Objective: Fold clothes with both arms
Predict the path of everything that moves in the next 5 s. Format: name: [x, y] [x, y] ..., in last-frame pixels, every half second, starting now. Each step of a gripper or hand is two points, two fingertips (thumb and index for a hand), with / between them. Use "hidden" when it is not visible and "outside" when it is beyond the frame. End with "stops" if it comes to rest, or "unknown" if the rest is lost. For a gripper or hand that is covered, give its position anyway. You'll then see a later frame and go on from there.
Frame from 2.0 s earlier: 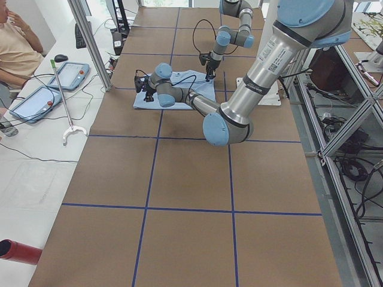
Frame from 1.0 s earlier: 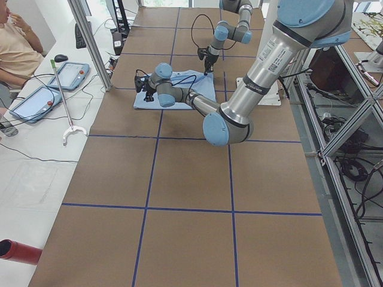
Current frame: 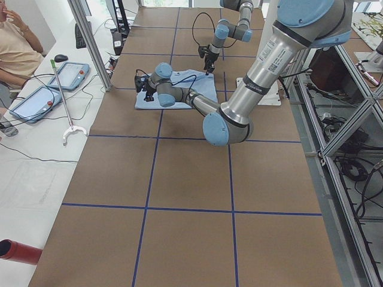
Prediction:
human hand on the right: [7, 19]/[4, 11] [7, 17]/[3, 8] [7, 16]/[4, 7] [7, 15]/[5, 7] [8, 16]/[5, 7] [12, 16]/[10, 8] [14, 15]/[12, 9] [10, 15]/[7, 10] [7, 15]/[4, 11] stops
robot's right gripper: [207, 75]/[205, 70] [199, 77]/[198, 72] [196, 79]/[195, 76] [195, 77]/[195, 77] [196, 74]/[196, 74] [197, 75]/[196, 73] [199, 75]/[200, 69] [203, 76]/[208, 72] [205, 76]/[210, 72] [207, 77]/[212, 73] [210, 77]/[211, 76]

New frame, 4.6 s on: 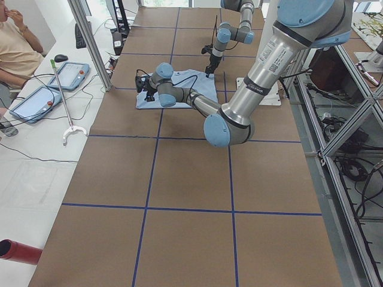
human hand on the right: [7, 16]/[5, 11] [7, 16]/[4, 11] [8, 17]/[4, 12] [12, 18]/[9, 13] [16, 19]/[13, 13] [18, 19]/[16, 14] [18, 20]/[17, 15] [18, 20]/[17, 15] [18, 19]/[15, 14] [17, 19]/[14, 14] [16, 20]/[13, 16]
robot's left gripper: [146, 100]/[145, 92] [146, 100]/[145, 92] [148, 97]/[146, 89] [177, 92]/[174, 84] [198, 94]/[195, 86] [211, 97]/[207, 90] [218, 105]/[213, 98] [219, 109]/[215, 103] [219, 110]/[215, 104] [218, 106]/[217, 105] [220, 97]/[220, 97]
robot's right gripper: [208, 77]/[212, 74] [210, 77]/[211, 76] [211, 75]/[212, 75] [212, 74]/[212, 74] [213, 74]/[213, 74] [214, 73]/[215, 73] [214, 73]/[215, 73] [214, 73]/[215, 73] [214, 73]/[215, 73] [214, 72]/[215, 72] [217, 70]/[217, 69]

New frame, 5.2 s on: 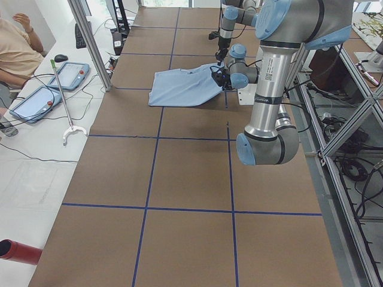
human hand on the right: [16, 21]/[13, 16] [11, 21]/[8, 16] [8, 21]/[4, 16] [8, 21]/[4, 15] [7, 20]/[3, 15] [7, 20]/[2, 15] [6, 20]/[2, 15] [6, 19]/[1, 14] [5, 18]/[1, 12] [3, 16]/[0, 10] [2, 15]/[0, 8]
robot's left gripper: [223, 89]/[223, 89] [221, 73]/[221, 73] [197, 75]/[196, 74] [172, 89]/[171, 87] [142, 101]/[140, 91] [143, 98]/[141, 84] [147, 95]/[145, 81] [148, 96]/[146, 82] stops
robot's right gripper: [219, 65]/[220, 65] [215, 55]/[216, 54] [194, 56]/[195, 56] [175, 67]/[177, 66] [150, 60]/[155, 55] [153, 58]/[159, 54] [165, 67]/[169, 65] [173, 74]/[178, 72] [176, 72]/[183, 69] stops

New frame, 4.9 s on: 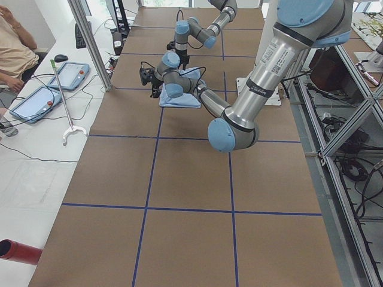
light blue shirt: [181, 89] [181, 89] [180, 88] [177, 84] [174, 81] stops
robot's left gripper: [151, 97]/[148, 83] [151, 96]/[148, 82] [151, 97]/[148, 83] [152, 98]/[148, 84] [152, 98]/[149, 84] [152, 97]/[149, 83] [153, 96]/[149, 82] [154, 97]/[150, 83] [154, 97]/[151, 83] [156, 97]/[153, 84] [157, 105]/[157, 91]
robot's right gripper: [178, 74]/[185, 71] [179, 73]/[181, 72] [174, 69]/[174, 69] [165, 66]/[165, 66] [158, 63]/[161, 61] [159, 64]/[166, 60] [175, 77]/[176, 76] [166, 76]/[166, 76] [148, 75]/[148, 75] [146, 62]/[146, 62] [155, 39]/[155, 39]

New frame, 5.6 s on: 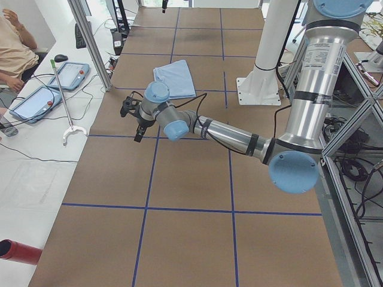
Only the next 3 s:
green-handled reacher stick: [65, 103] [65, 103] [65, 103] [65, 103] [65, 103] [62, 101] [57, 96]
human hand on the right: [6, 17]/[2, 11] [9, 19]/[4, 13] [29, 29]/[30, 27] [49, 39]/[55, 41] [47, 47]/[52, 47] [46, 52]/[49, 51] [44, 52]/[47, 53]
human hand on the left: [23, 83]/[20, 91] [10, 43]/[8, 41] [7, 24]/[4, 18] [11, 22]/[8, 16] [37, 44]/[37, 49] [50, 57]/[52, 67] [43, 57]/[46, 65]
robot's left gripper: [137, 141]/[143, 125] [126, 178]/[135, 160] [148, 195]/[155, 175] [164, 204]/[172, 184] [163, 198]/[172, 179] [159, 193]/[169, 174] [157, 190]/[167, 172]
robot's right gripper: [165, 13]/[167, 9] [175, 4]/outside [179, 8]/[179, 3] [178, 12]/[179, 7] [179, 14]/[180, 9] [181, 13]/[182, 8] [182, 13]/[183, 8]

